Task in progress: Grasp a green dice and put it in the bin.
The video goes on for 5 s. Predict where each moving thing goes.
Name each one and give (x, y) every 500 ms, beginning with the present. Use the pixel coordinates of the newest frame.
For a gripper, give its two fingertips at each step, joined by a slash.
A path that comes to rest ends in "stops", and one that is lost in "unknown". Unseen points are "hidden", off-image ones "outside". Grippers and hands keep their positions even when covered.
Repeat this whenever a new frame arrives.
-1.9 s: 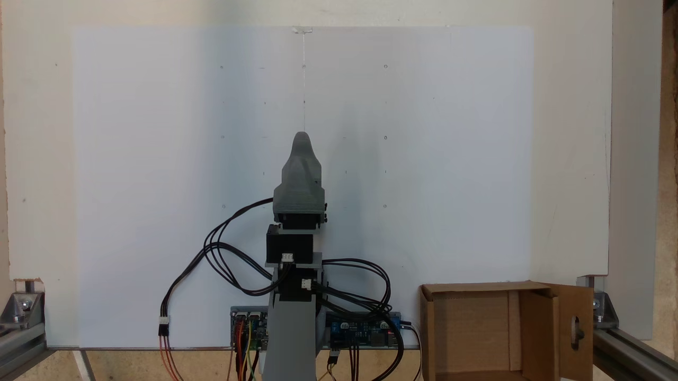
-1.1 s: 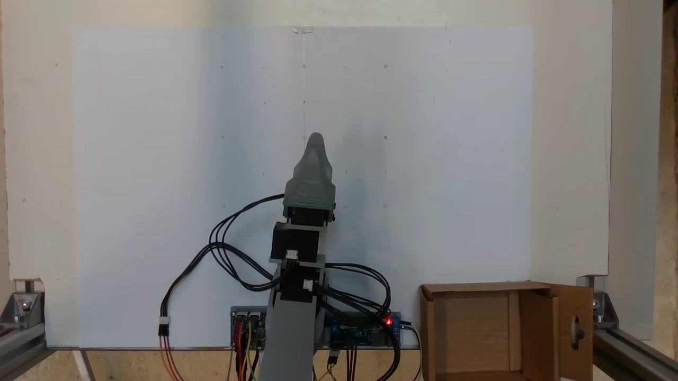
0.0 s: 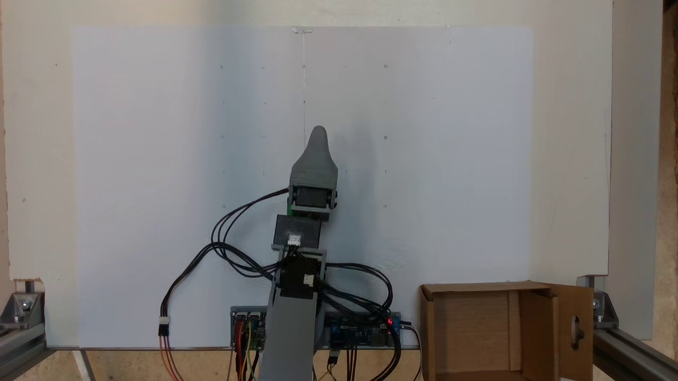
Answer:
grey robot gripper: (320, 127)/(319, 134) (312, 108)/(312, 125) (309, 149)/(306, 180) (309, 172)/(305, 210) (309, 179)/(305, 218) stops

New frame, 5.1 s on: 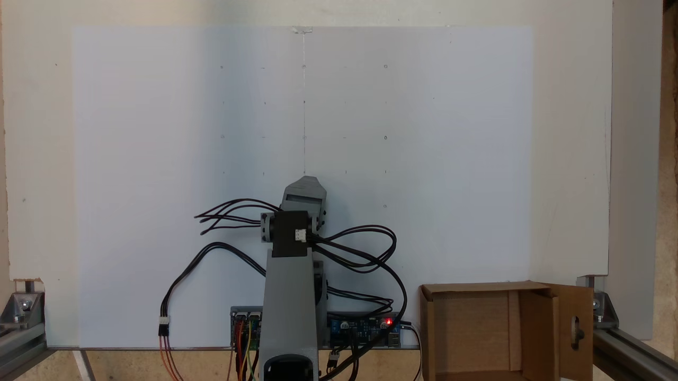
green dice: hidden hidden hidden hidden hidden hidden (489, 336) (491, 324) stops
grey robot gripper: (308, 179)/(305, 222) (305, 184)/(303, 224) (302, 193)/(301, 224) (302, 189)/(299, 221) (350, 189)/(336, 219) (426, 236)/(401, 253) (492, 323)/(462, 321) (513, 346)/(469, 334) (526, 299)/(479, 301) (502, 185)/(464, 209) (423, 158)/(401, 176)

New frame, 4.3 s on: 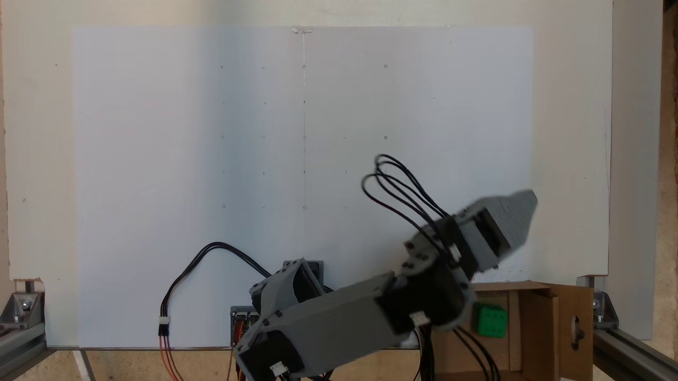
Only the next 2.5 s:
grey robot gripper: (533, 196)/(489, 222) (455, 169)/(426, 189) (376, 141)/(363, 156) (313, 121)/(312, 130) (311, 127)/(310, 134) (308, 132)/(308, 139)

